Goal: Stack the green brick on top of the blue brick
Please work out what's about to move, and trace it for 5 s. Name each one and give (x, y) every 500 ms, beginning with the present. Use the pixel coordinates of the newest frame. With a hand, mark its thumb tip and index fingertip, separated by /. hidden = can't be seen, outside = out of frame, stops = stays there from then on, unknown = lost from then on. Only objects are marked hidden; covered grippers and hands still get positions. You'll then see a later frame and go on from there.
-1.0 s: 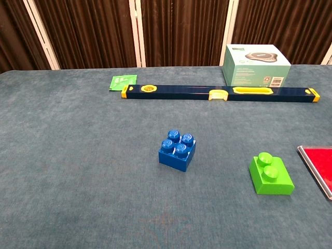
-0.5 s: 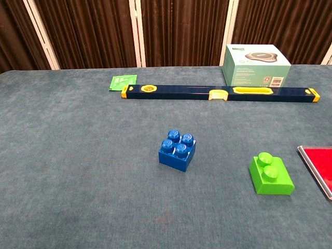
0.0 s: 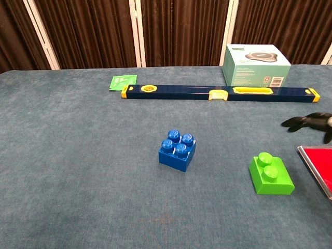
green toy brick: (271, 175) (272, 176) (269, 173) (242, 142) (195, 124) (184, 137) (179, 142) (175, 138) (175, 139) (176, 139) (174, 136)
white and black robot hand: (331, 186)/(281, 125) (297, 196)/(254, 138) (280, 190)/(250, 155) (257, 159)/(221, 127) (214, 135)/(170, 117) (204, 143)/(161, 134) (198, 146)/(156, 140) (193, 142)/(153, 138) (193, 143)/(153, 139) (195, 143)/(155, 140) (192, 139)/(153, 138)

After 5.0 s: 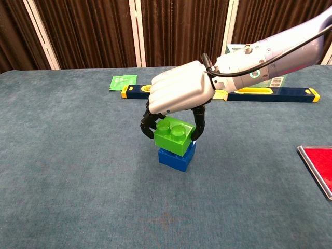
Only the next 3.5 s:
green toy brick: (174, 136) (179, 139) (182, 142) (181, 142) (177, 142) stops
white and black robot hand: (192, 139)/(153, 138) (197, 142)/(157, 141) (199, 145)/(161, 144) (198, 145)/(157, 144) (195, 139)/(146, 137) (213, 110)/(159, 101) (268, 57)/(207, 27) outside

